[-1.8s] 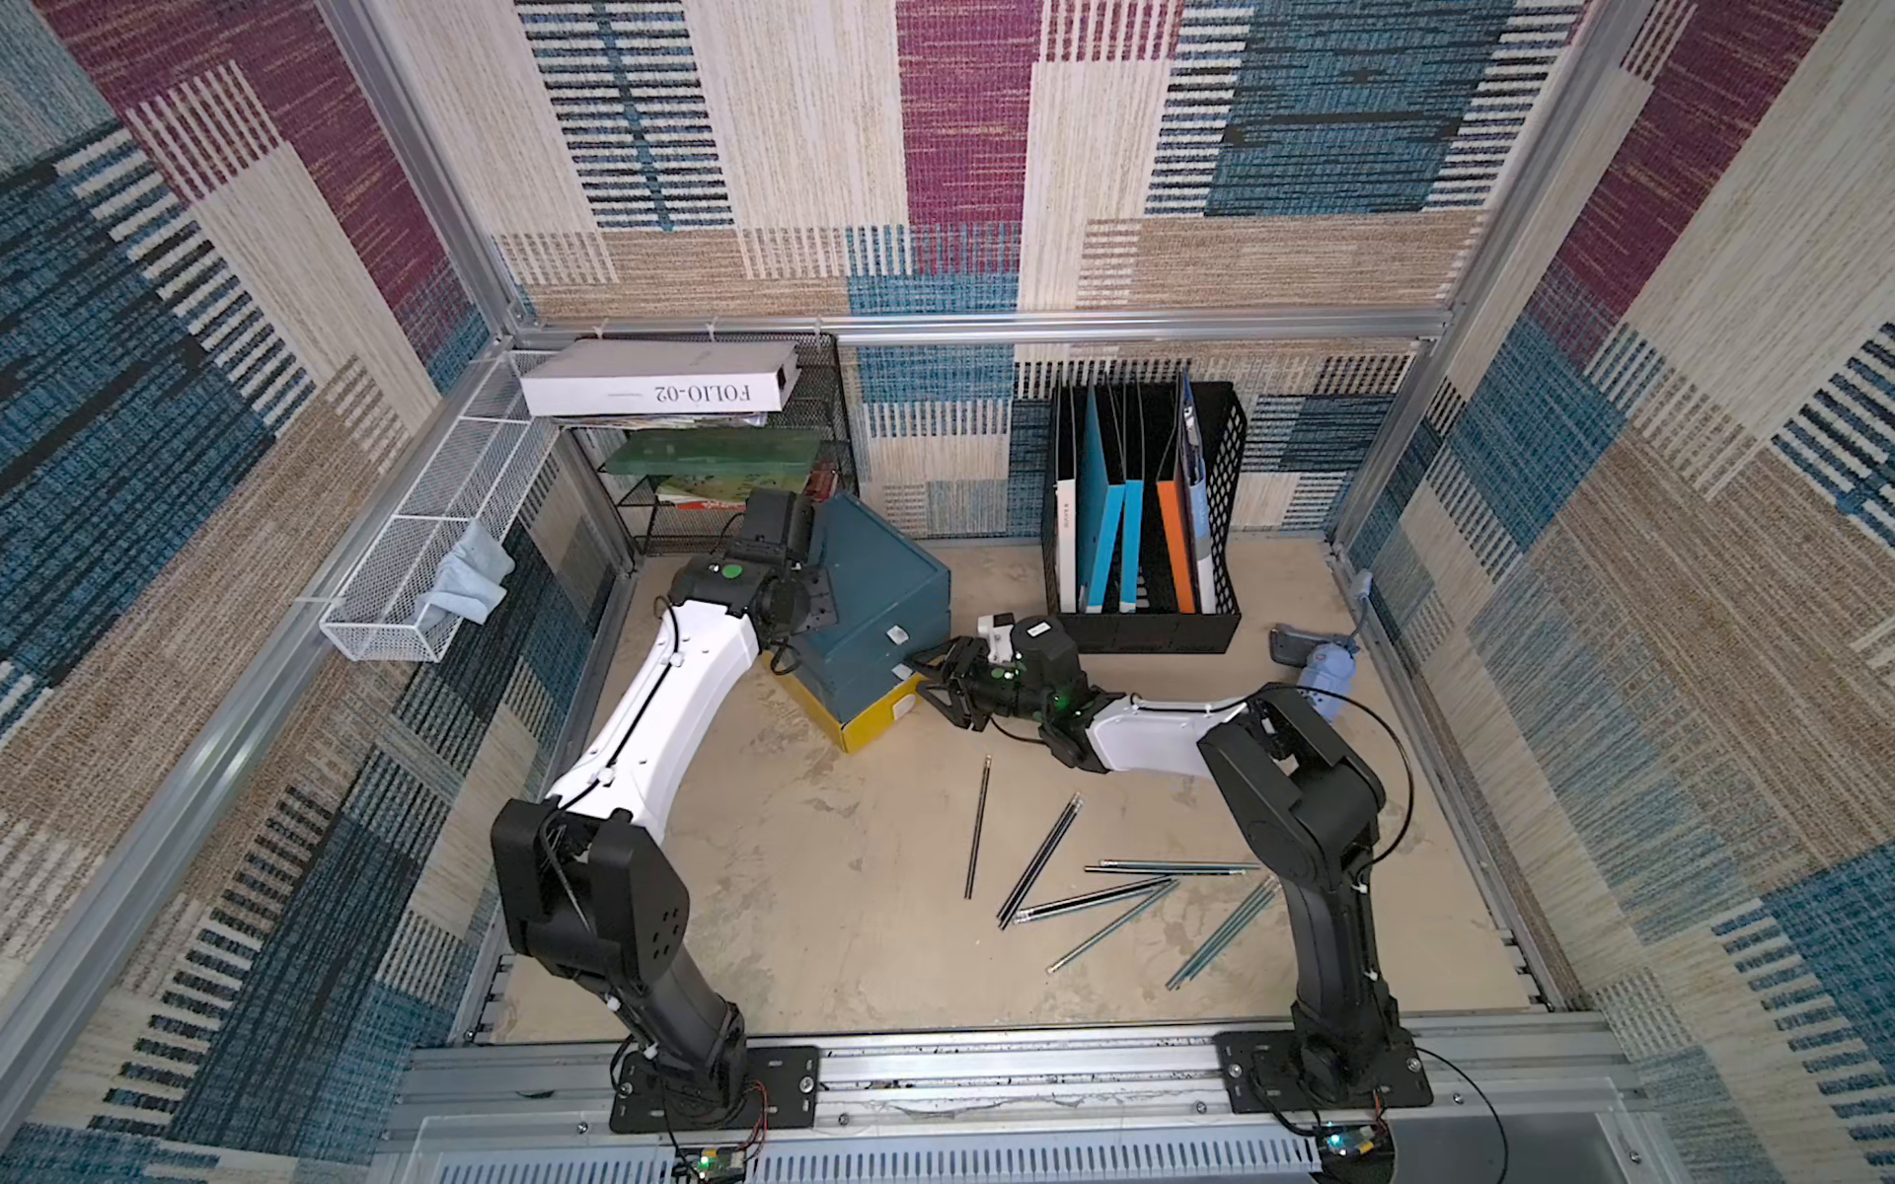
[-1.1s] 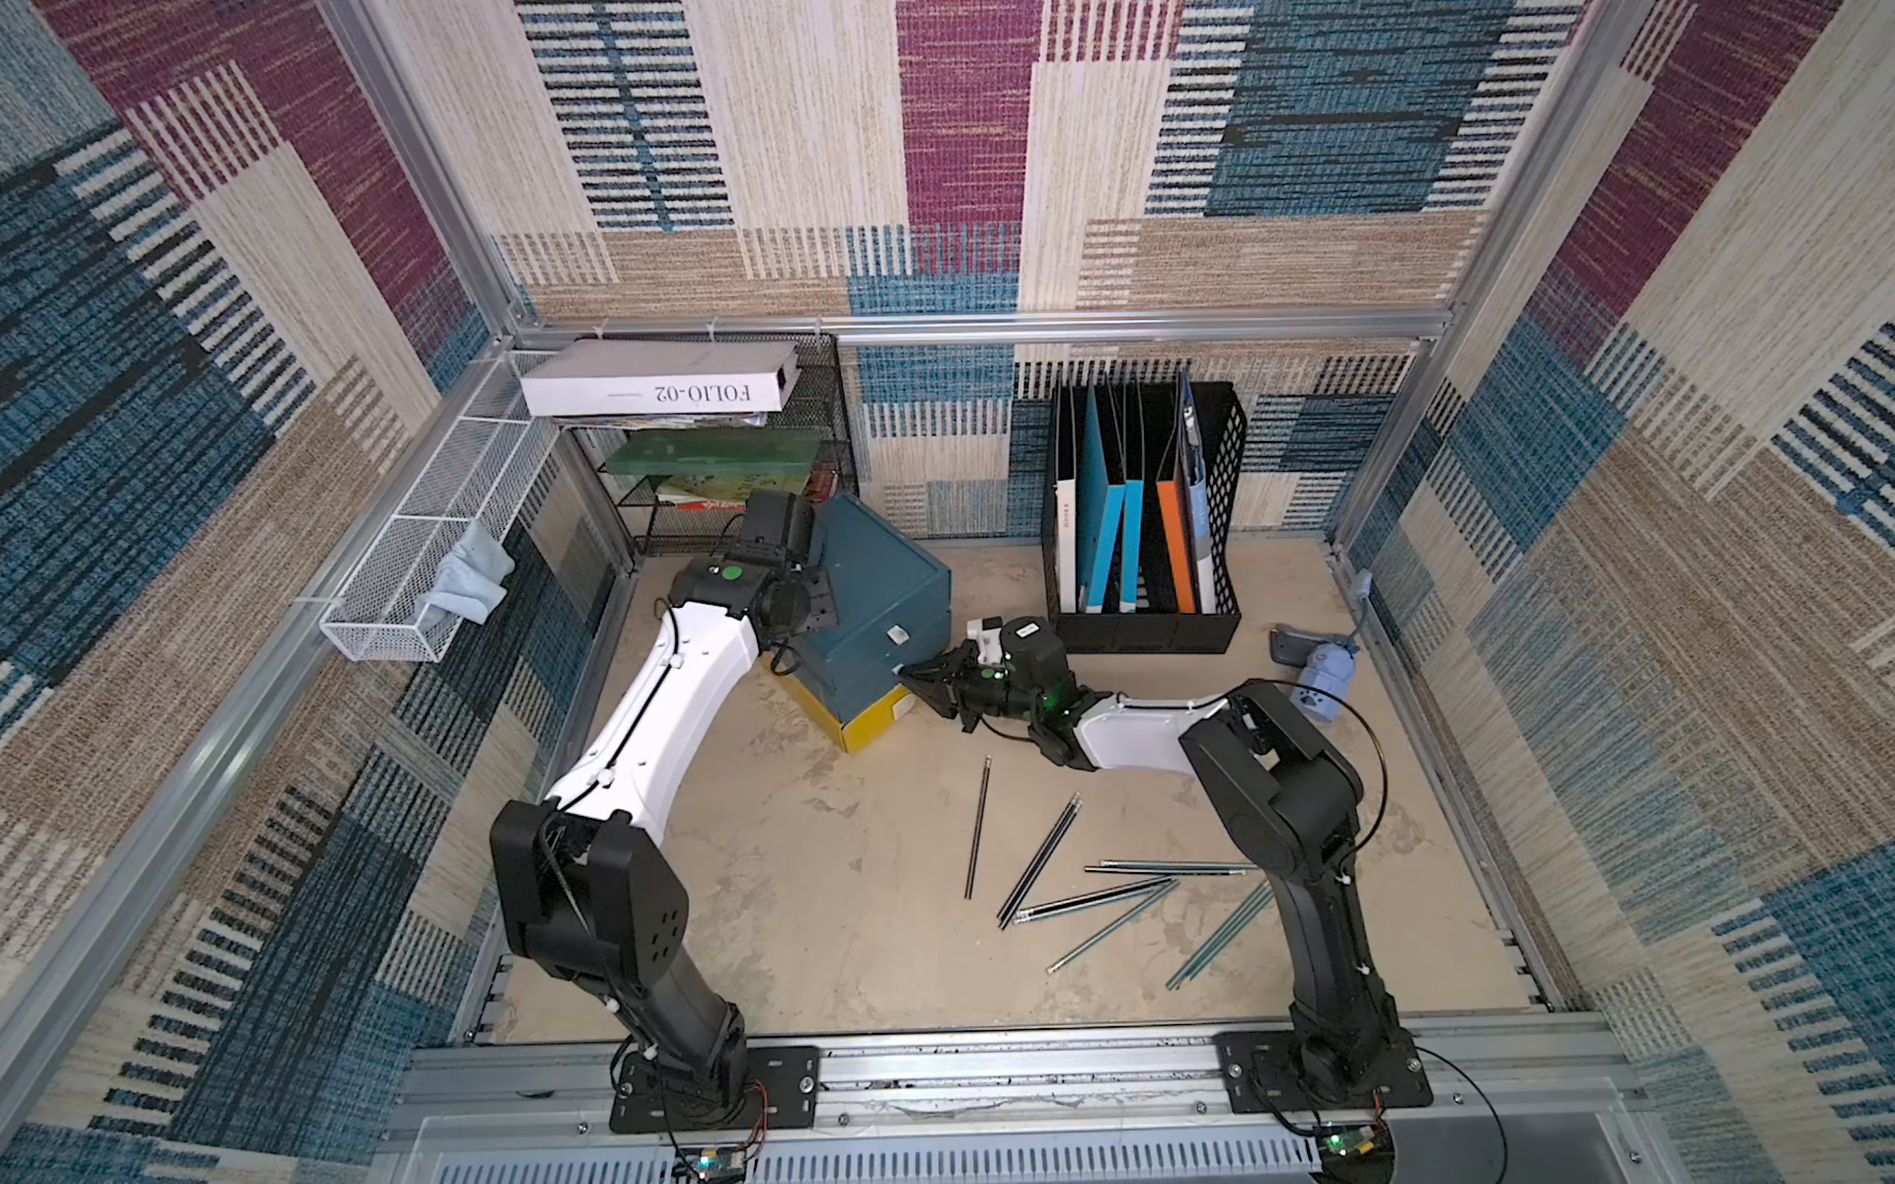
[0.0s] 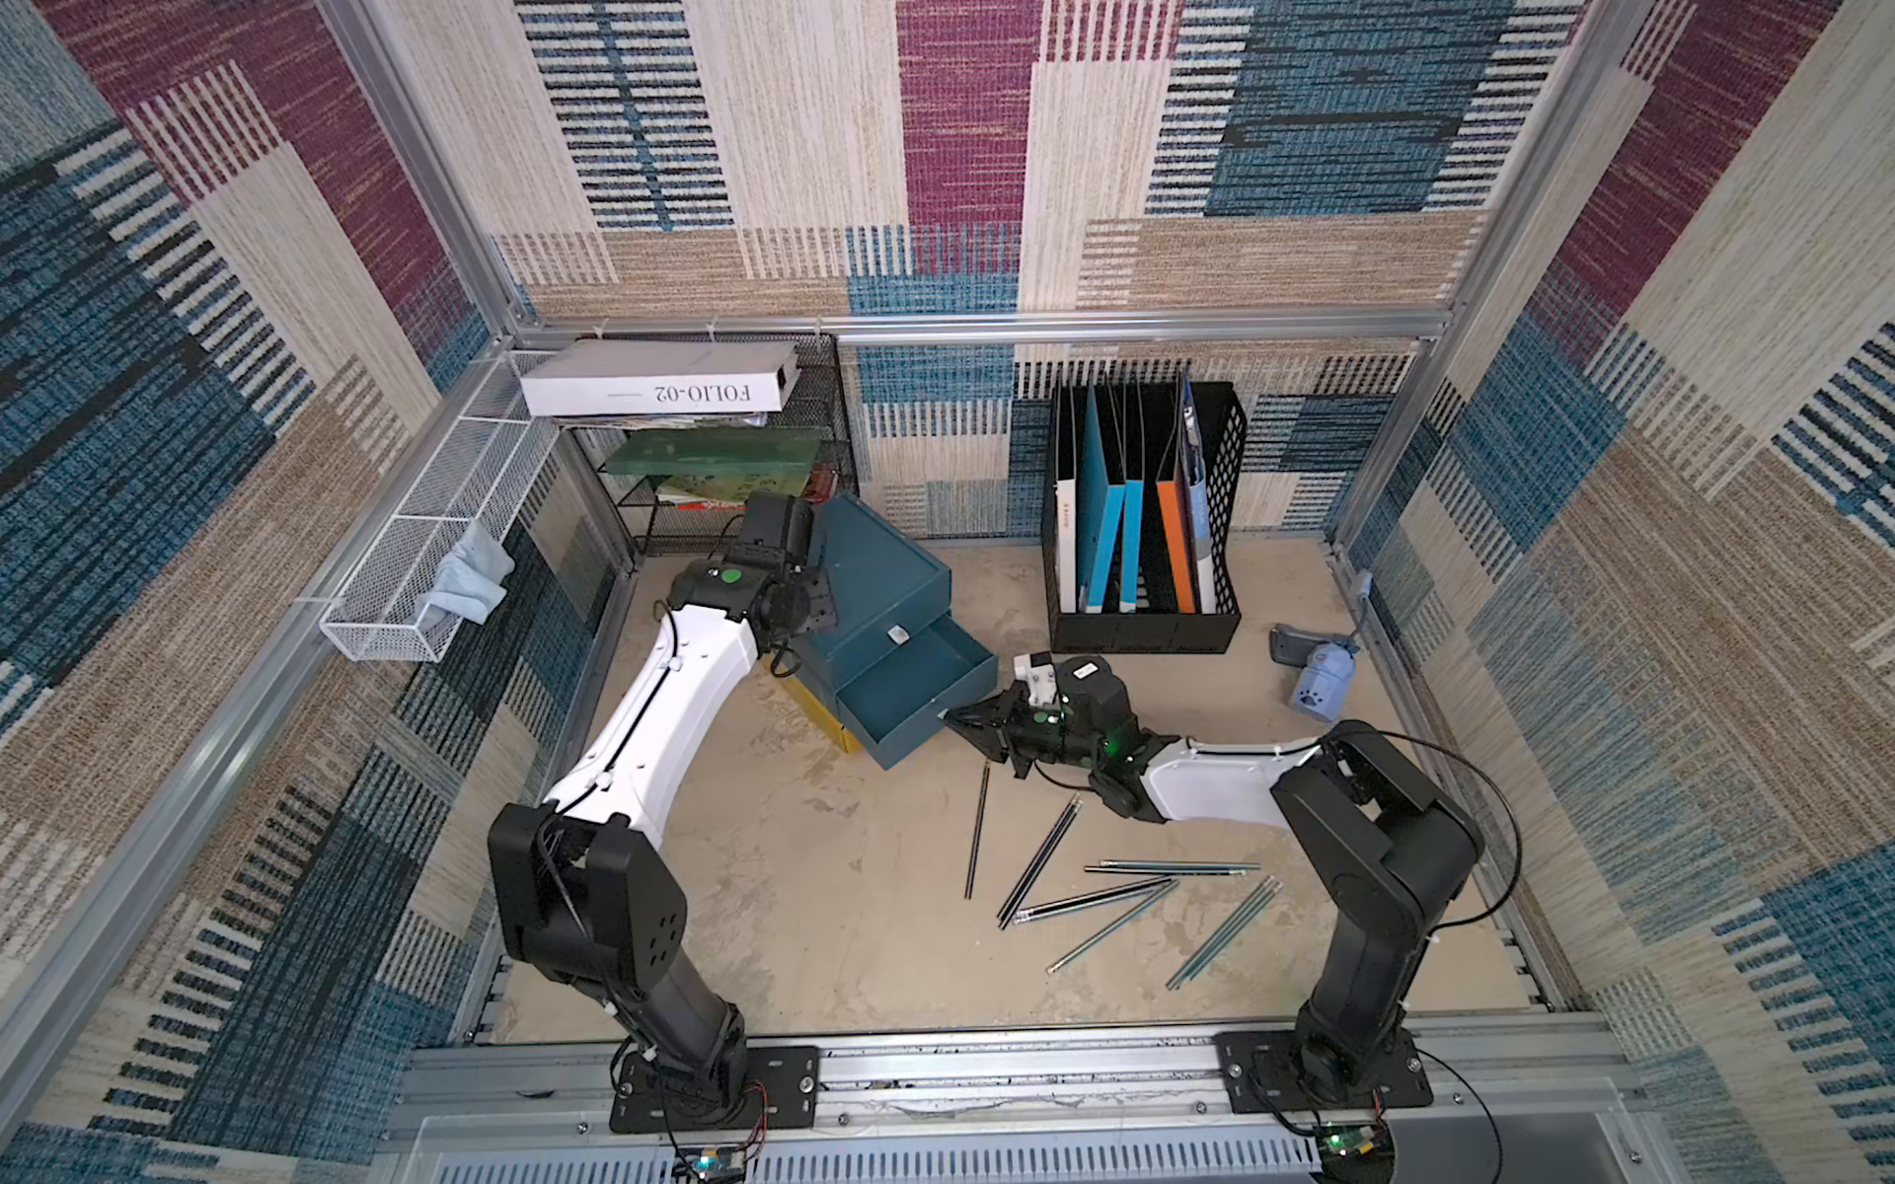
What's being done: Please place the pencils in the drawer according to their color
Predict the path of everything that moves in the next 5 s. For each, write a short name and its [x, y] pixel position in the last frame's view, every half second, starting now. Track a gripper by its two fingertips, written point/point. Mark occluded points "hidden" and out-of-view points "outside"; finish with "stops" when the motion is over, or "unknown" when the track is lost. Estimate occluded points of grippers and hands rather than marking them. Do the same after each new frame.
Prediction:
robot's left gripper: [783, 626]/[824, 617] [785, 624]/[826, 614] [797, 636]/[853, 624] [853, 691]/[918, 683] [923, 822]/[990, 828] [948, 883]/[1005, 901] [951, 863]/[1003, 880] [961, 849]/[993, 858] [970, 853]/[979, 856] [976, 849]/[980, 850] [1000, 833]/[1004, 834]
robot's right gripper: [947, 715]/[948, 718] [965, 733]/[971, 747] [979, 704]/[1007, 745] [1035, 698]/[1083, 749] [1068, 668]/[1124, 724] [1093, 621]/[1147, 684] [1112, 593]/[1160, 662] [1115, 589]/[1158, 659] [1115, 608]/[1154, 676] [1118, 674]/[1161, 737] [1111, 718]/[1149, 776]

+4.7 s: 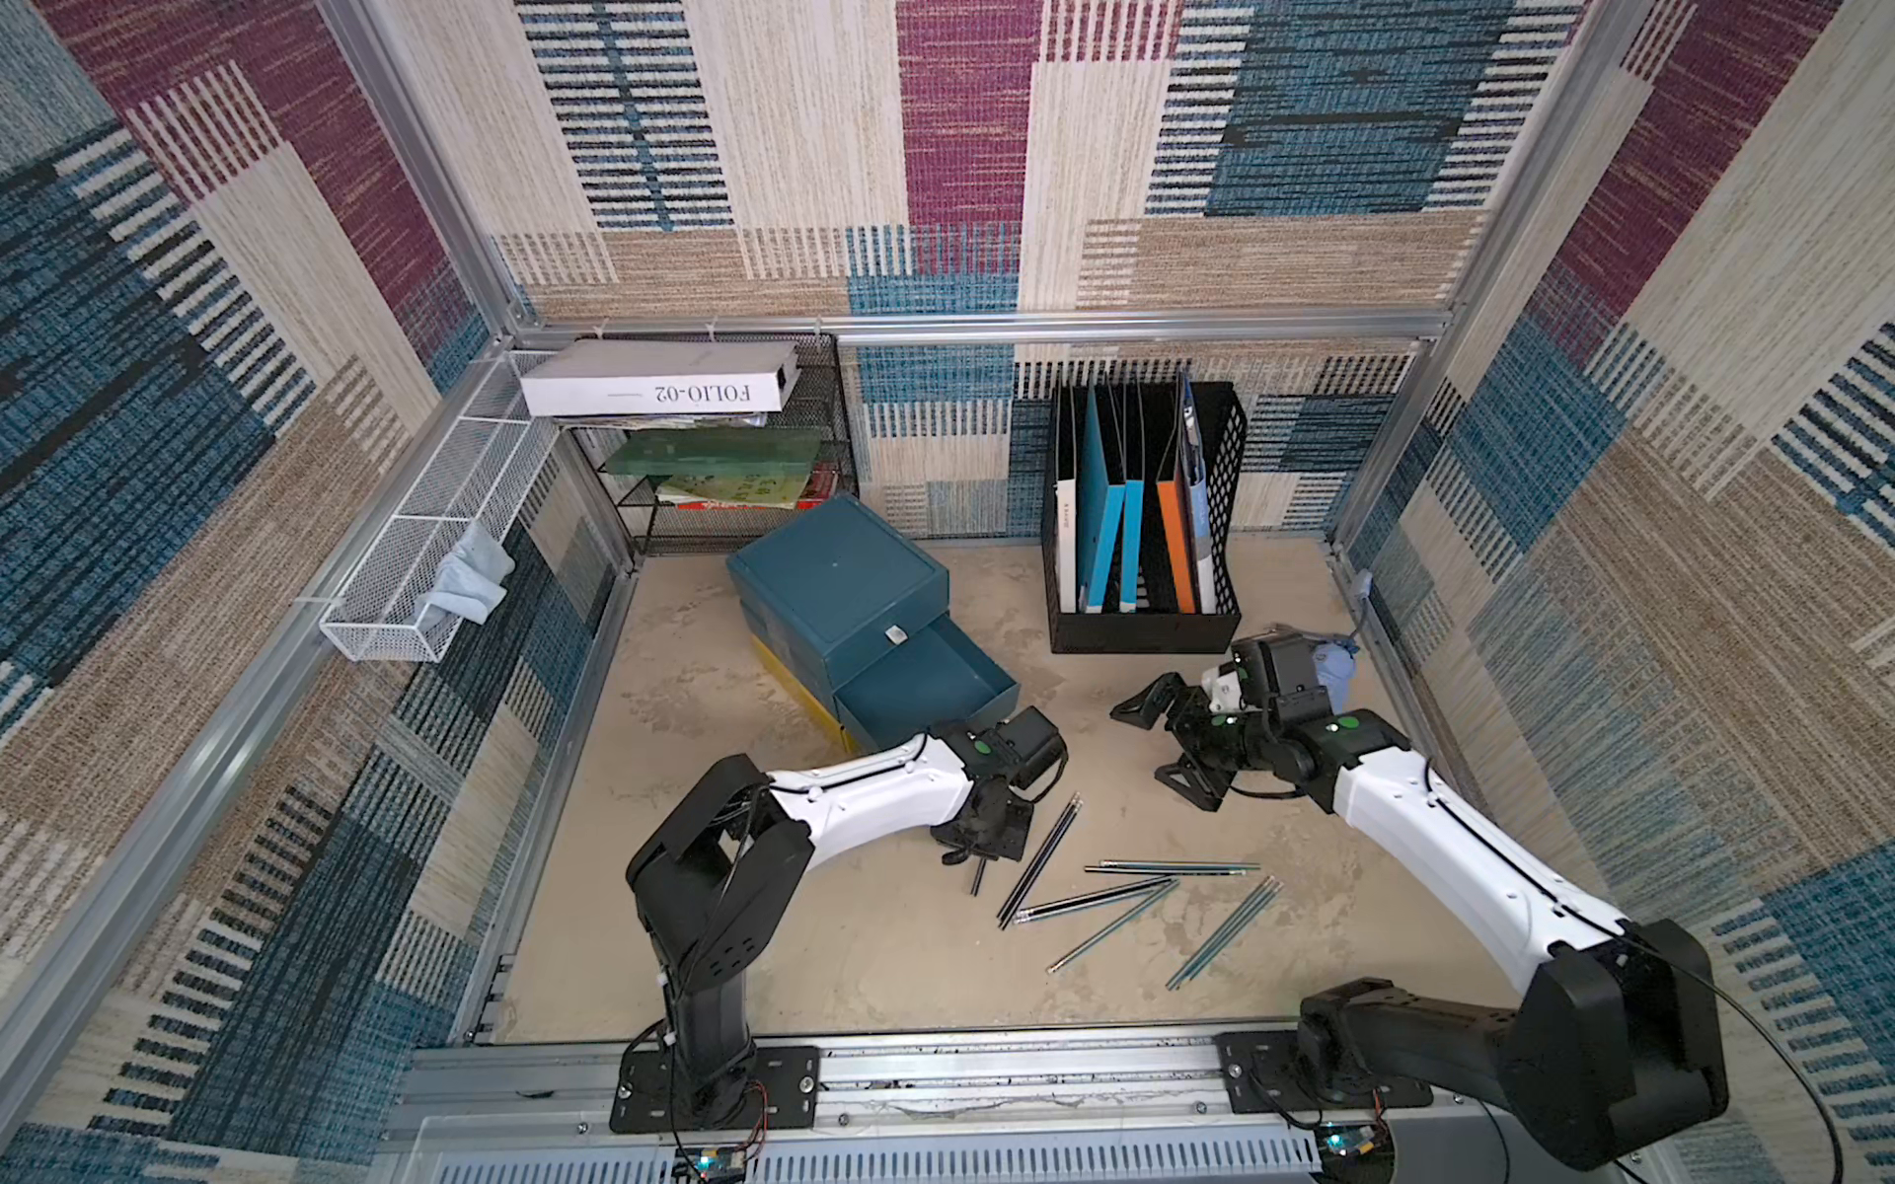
black pencil: [986, 826] [999, 796] [992, 743] hidden hidden hidden hidden hidden hidden [942, 704] [942, 704]
robot's left gripper: [987, 843]/[990, 844] [1013, 812]/[1017, 813] [978, 732]/[982, 733] [915, 687]/[919, 688] [911, 695]/[915, 696] [912, 711]/[916, 712] [902, 701]/[931, 709] [907, 672]/[970, 687] [989, 778]/[1050, 807] [1026, 800]/[1077, 827] [1034, 785]/[1069, 803]
robot's right gripper: [1114, 712]/[1155, 772] [1110, 724]/[1148, 781] [1111, 714]/[1145, 769] [1080, 712]/[1113, 762] [1072, 714]/[1105, 762] [1076, 713]/[1111, 762] [1078, 708]/[1114, 757] [1088, 713]/[1125, 760] [1114, 775]/[1160, 822] [1139, 819]/[1189, 868] [1139, 825]/[1189, 875]

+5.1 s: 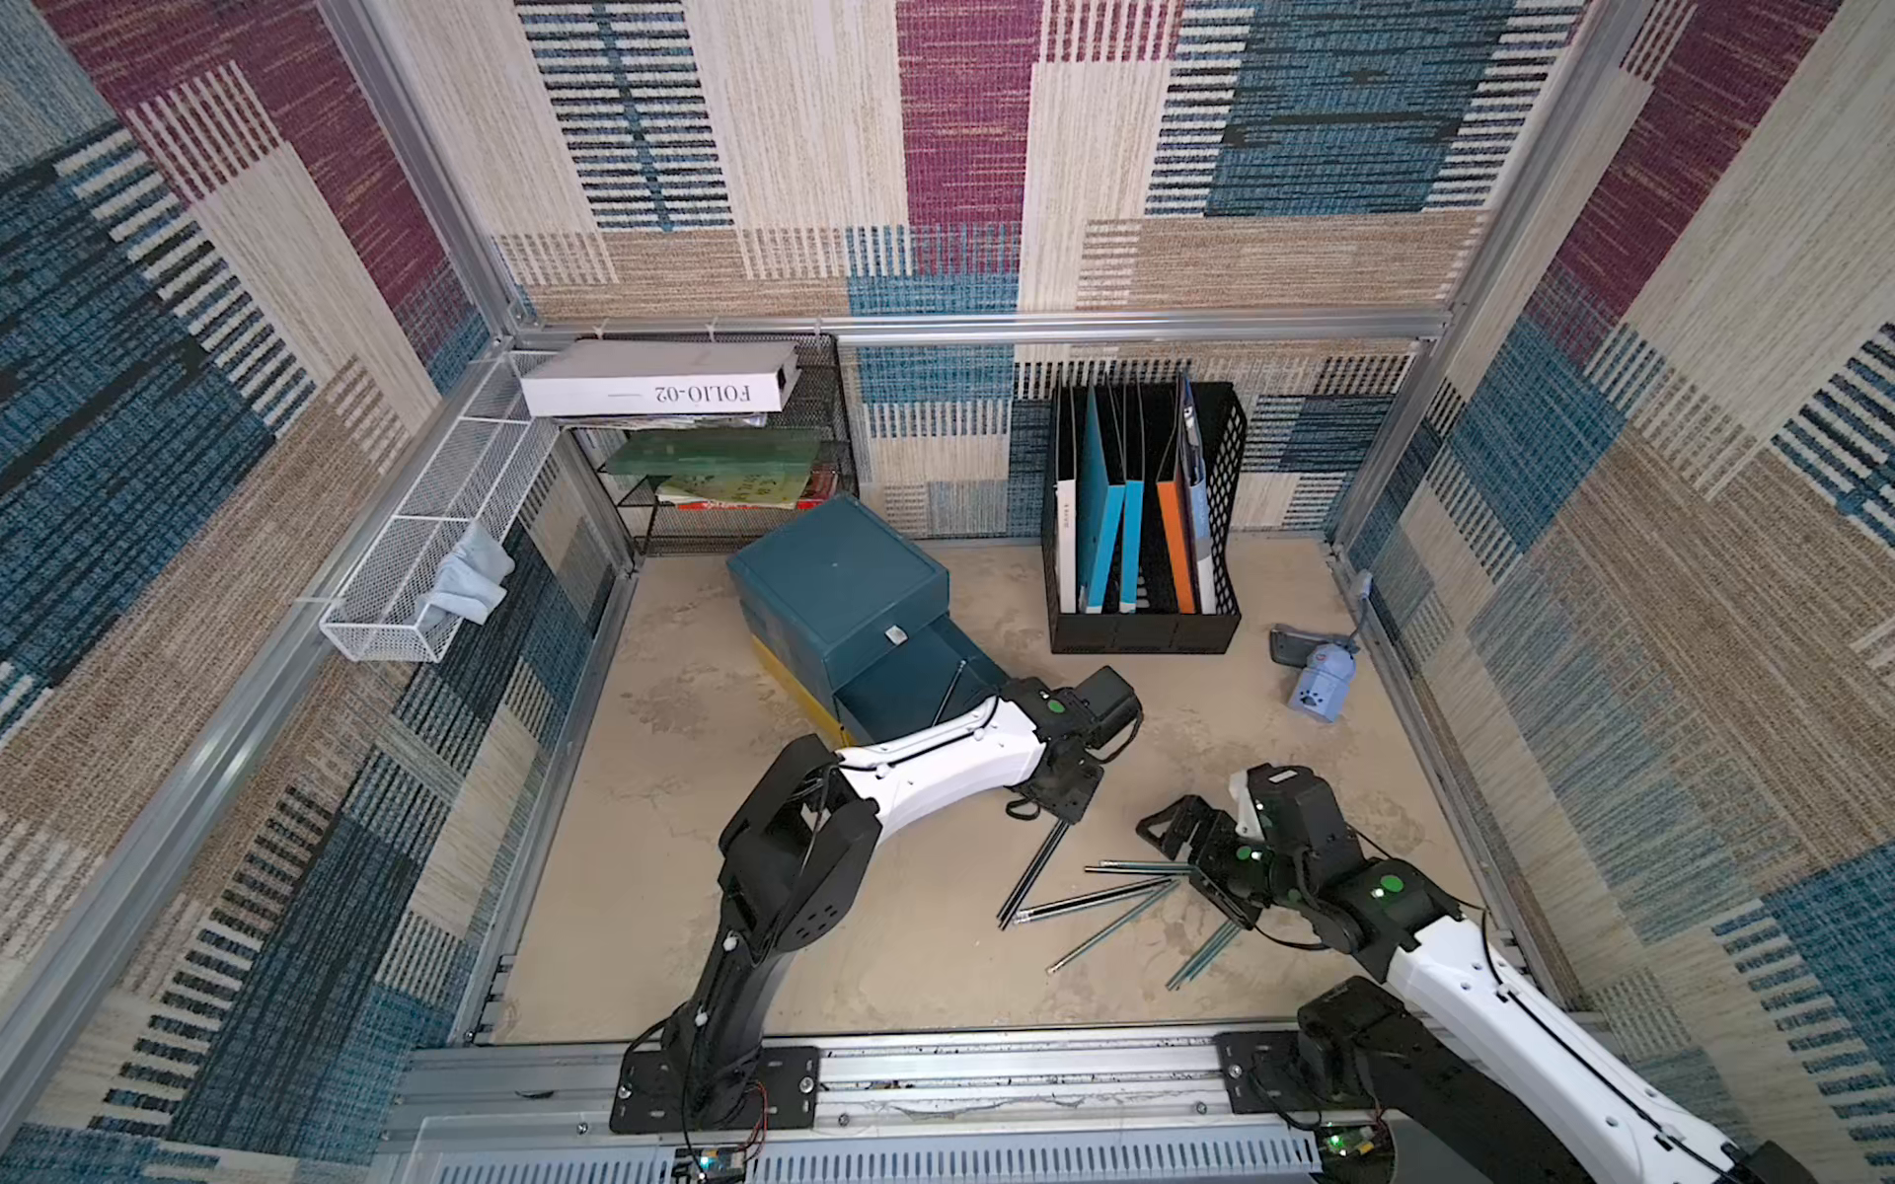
robot's left gripper: [1034, 784]/[1069, 802] [1043, 785]/[1075, 803] [1043, 788]/[1073, 805] [1044, 800]/[1074, 815] [1046, 801]/[1069, 814] [1042, 776]/[1077, 793] [1030, 772]/[1060, 786] [1029, 786]/[1056, 799] [1035, 789]/[1048, 796] [1040, 789]/[1043, 791] [1059, 753]/[1063, 754]

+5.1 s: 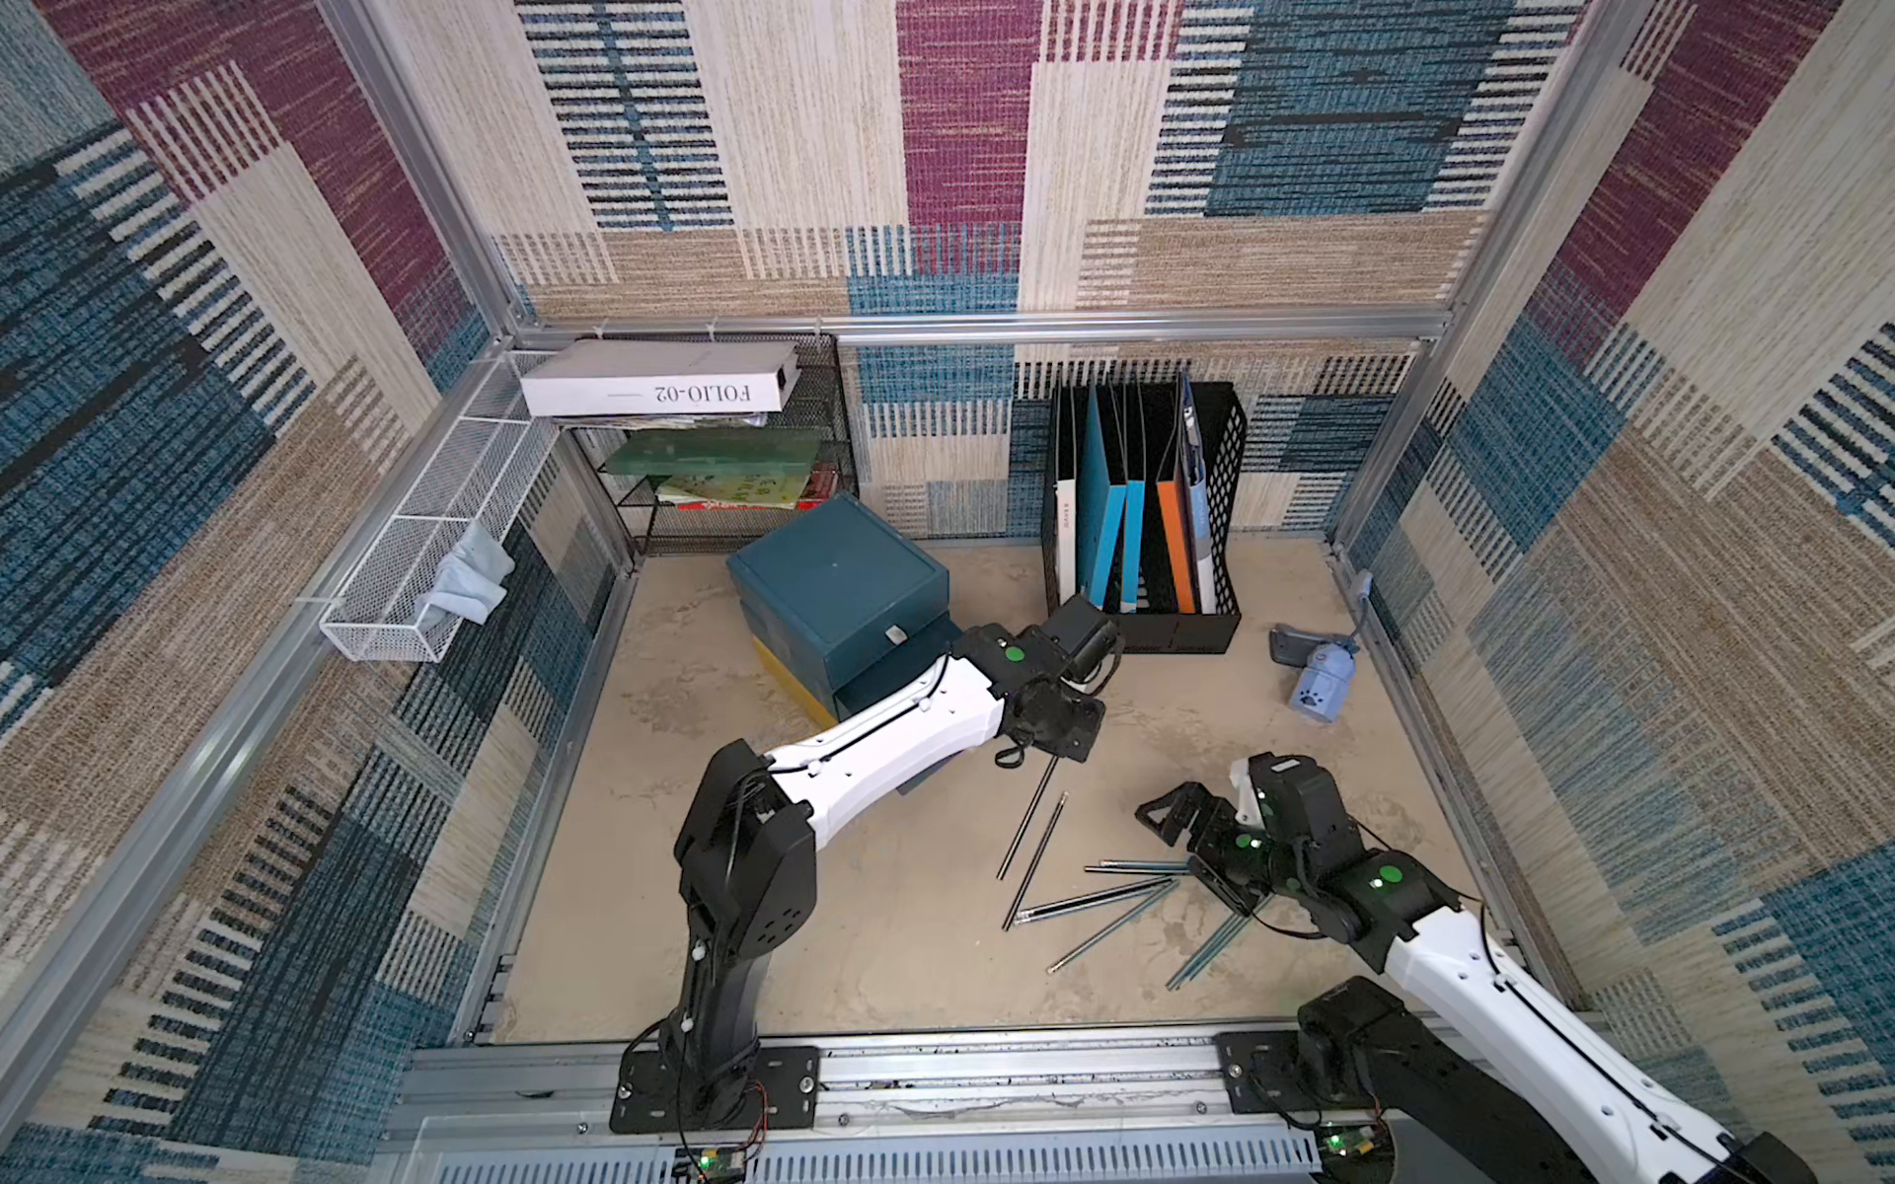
black pencil: [1027, 814] [977, 721] [937, 675] [916, 701] stops
robot's left gripper: [1067, 733]/[1071, 735] [1030, 632]/[1035, 633] [954, 579]/[958, 581] [941, 622]/[944, 624] [938, 639]/[951, 644] [947, 611]/[980, 620] [1032, 710]/[1067, 726] [1048, 780]/[1082, 796] stops
robot's right gripper: [1139, 811]/[1188, 862] [1129, 782]/[1172, 833] [1129, 775]/[1168, 828] [1129, 777]/[1168, 829] [1129, 775]/[1169, 827] [1131, 775]/[1173, 826] [1137, 789]/[1183, 837] [1144, 810]/[1192, 859] [1146, 820]/[1195, 870] [1159, 809]/[1209, 859] [1174, 799]/[1224, 849]

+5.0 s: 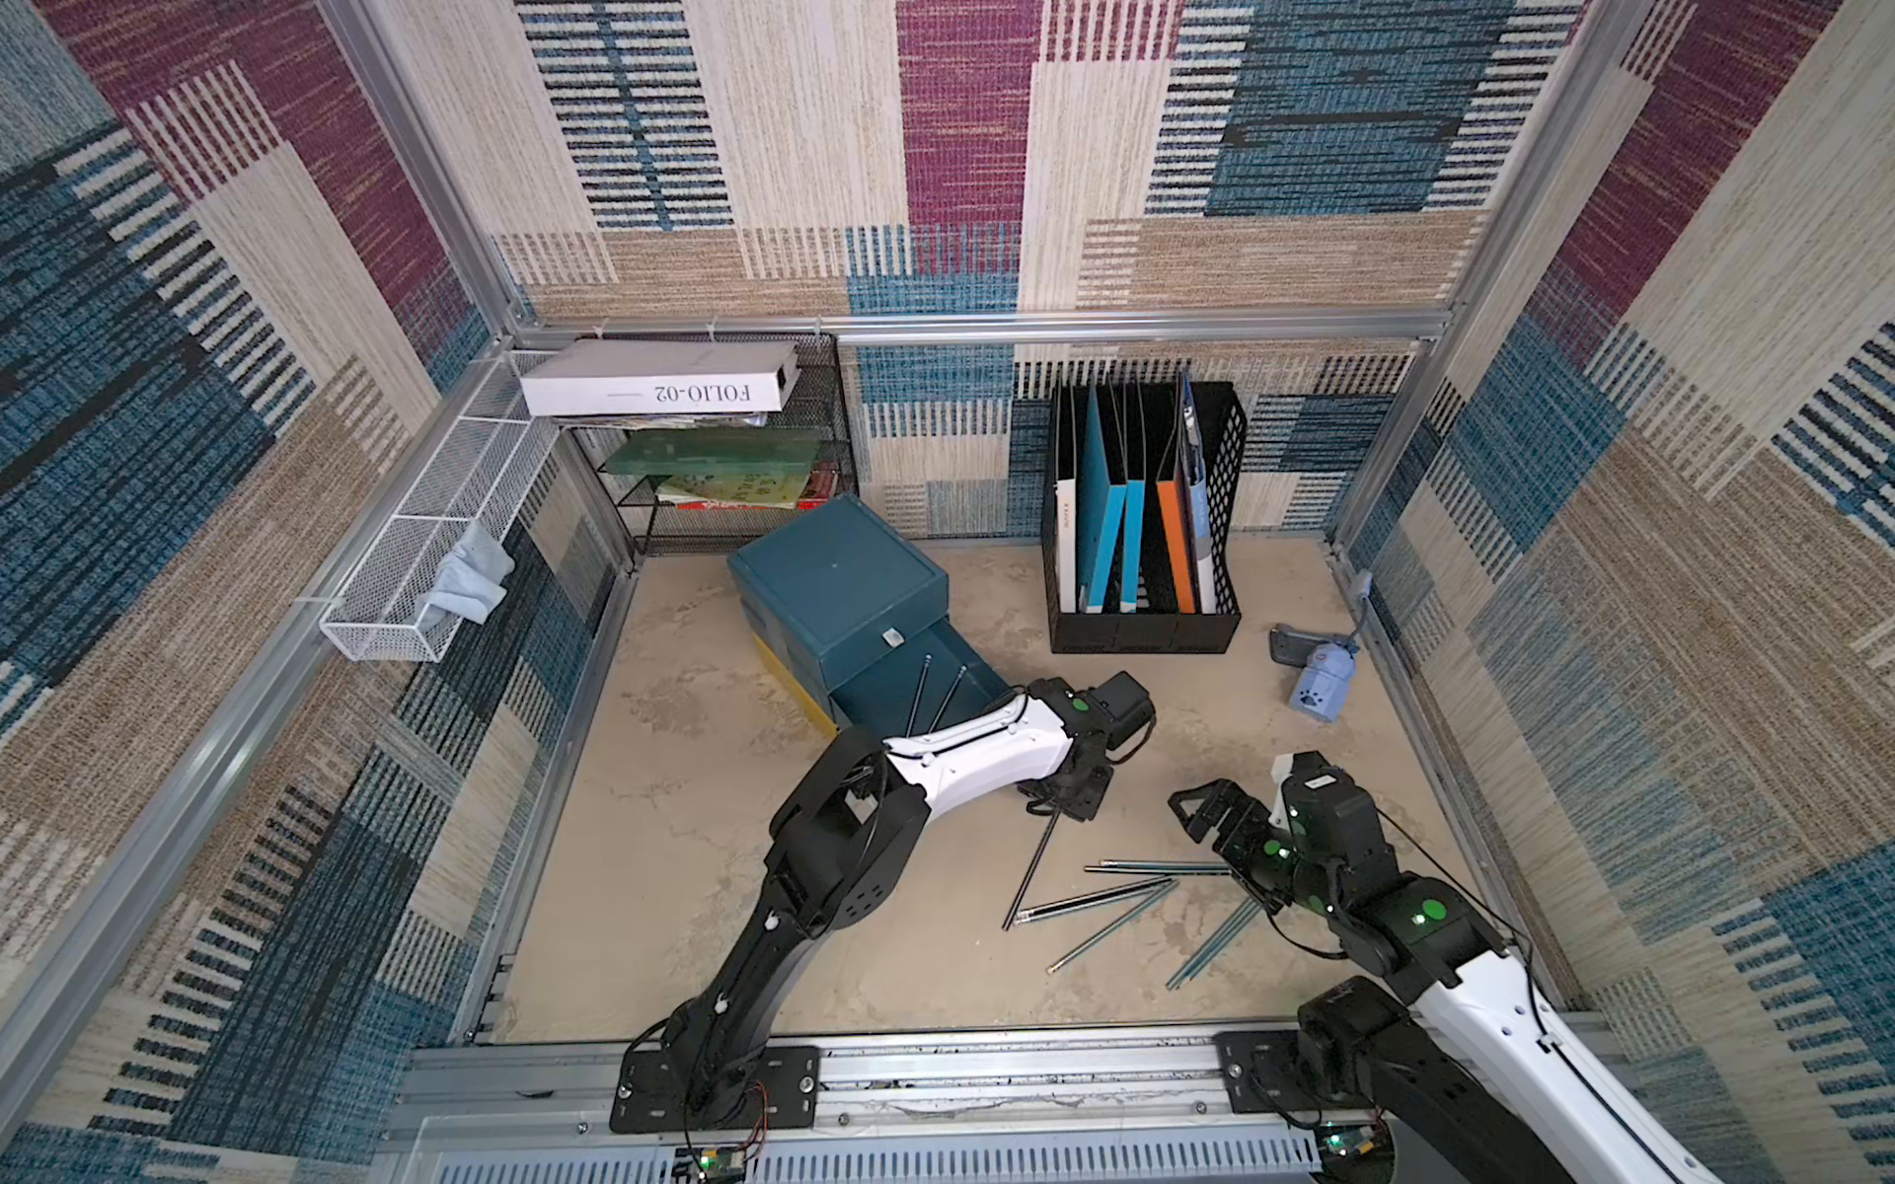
black pencil: [1033, 864] [1033, 864] [1033, 864] [1031, 863] [1032, 850] [1040, 806] [1003, 728] [934, 683] [912, 707] stops
robot's left gripper: [1045, 791]/[1074, 804] [1047, 800]/[1066, 809] [1050, 800]/[1067, 808] [1061, 802]/[1063, 803] [1066, 781]/[1069, 783] [1089, 732]/[1093, 734] [1034, 640]/[1038, 642] [959, 592]/[963, 593] [936, 628]/[940, 630] [941, 655]/[945, 656] [956, 603]/[960, 604]

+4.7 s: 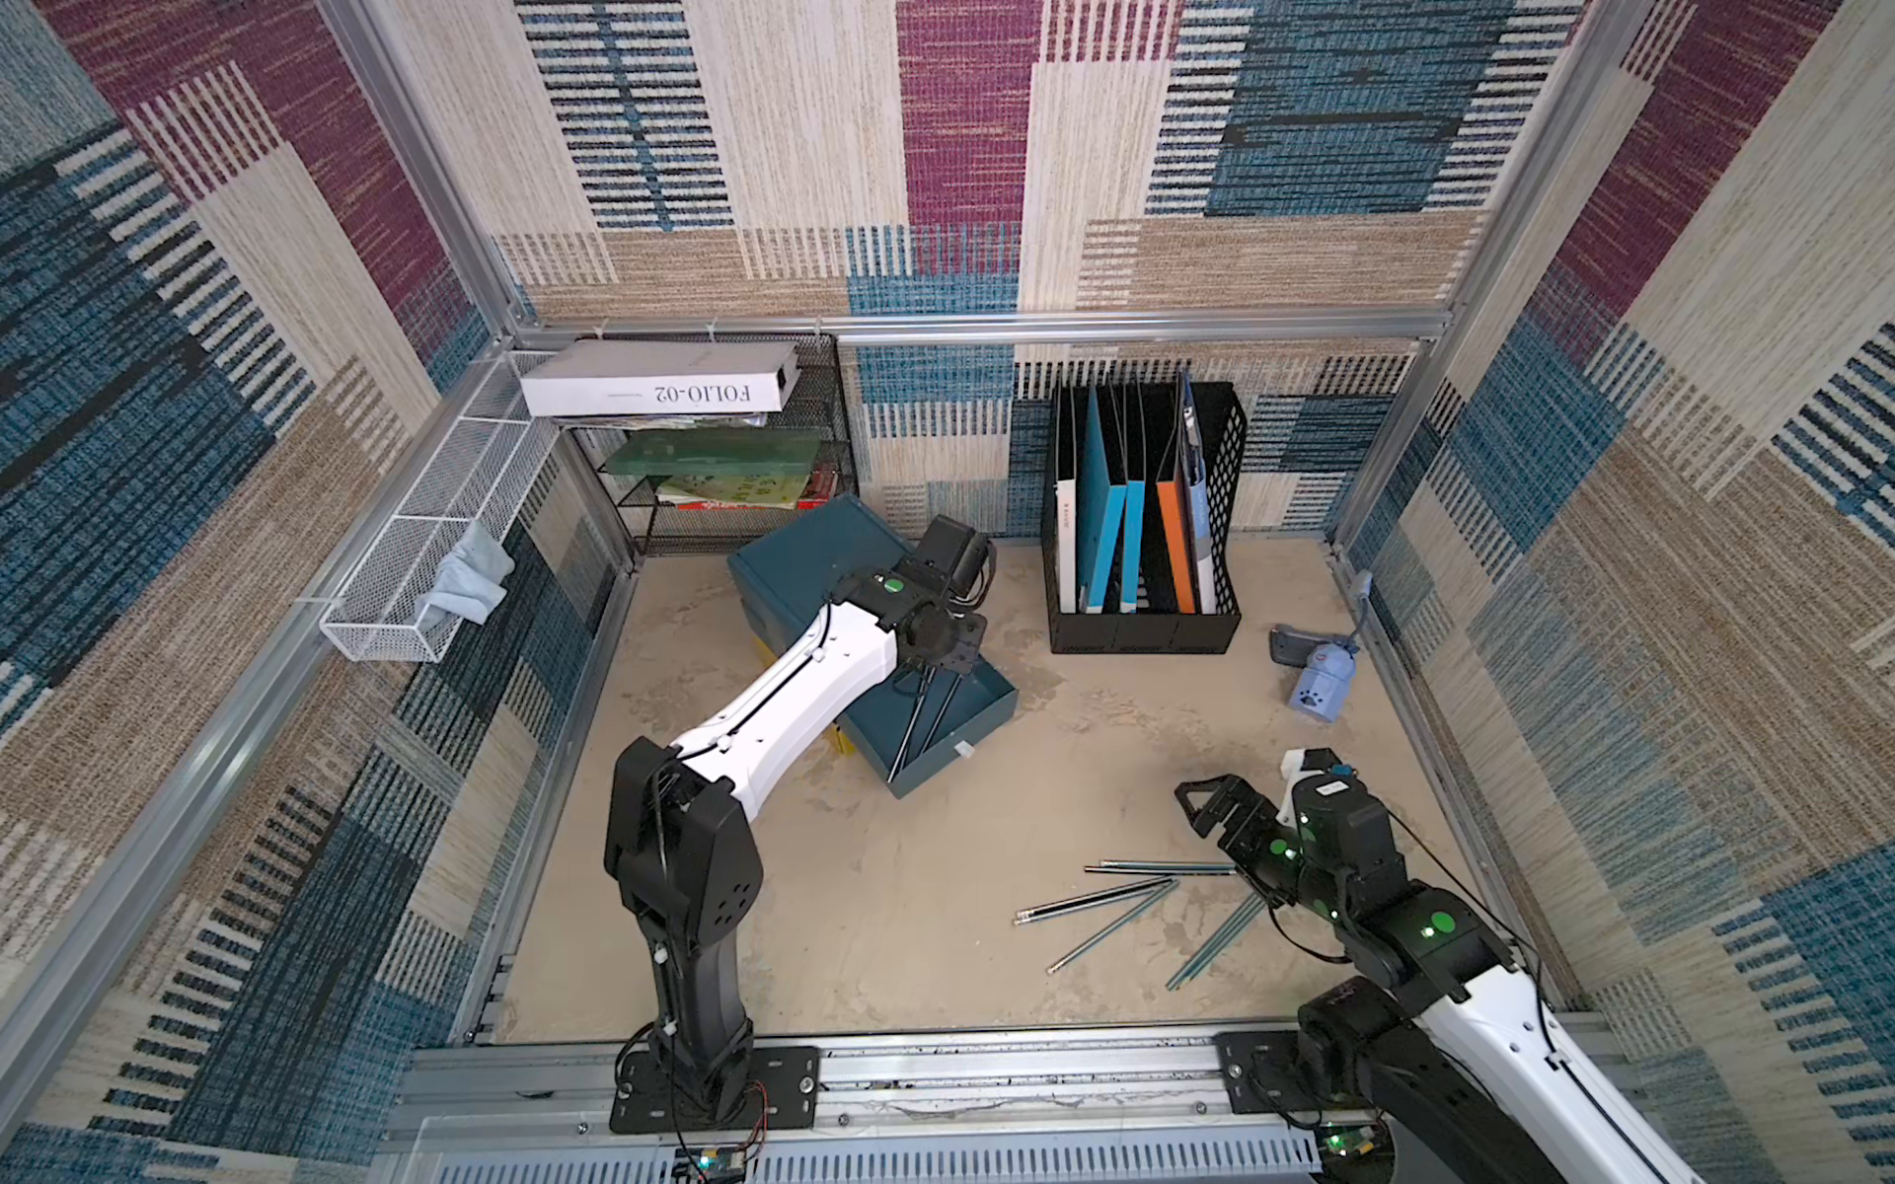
robot's left gripper: [945, 640]/[949, 641] [957, 596]/[960, 597] [941, 637]/[947, 639] [937, 608]/[971, 619] [999, 652]/[1038, 669] [1030, 793]/[1067, 818] [1040, 845]/[1072, 873] [1068, 856]/[1097, 885] [1049, 874]/[1074, 899] stops
robot's right gripper: [1180, 789]/[1228, 839] [1181, 788]/[1229, 838] [1182, 789]/[1230, 838] [1183, 788]/[1230, 838] [1183, 777]/[1227, 829] [1181, 796]/[1226, 853] [1194, 784]/[1236, 853] [1179, 719]/[1228, 784] [1175, 735]/[1222, 798] [1157, 755]/[1201, 817] [1152, 761]/[1195, 823]

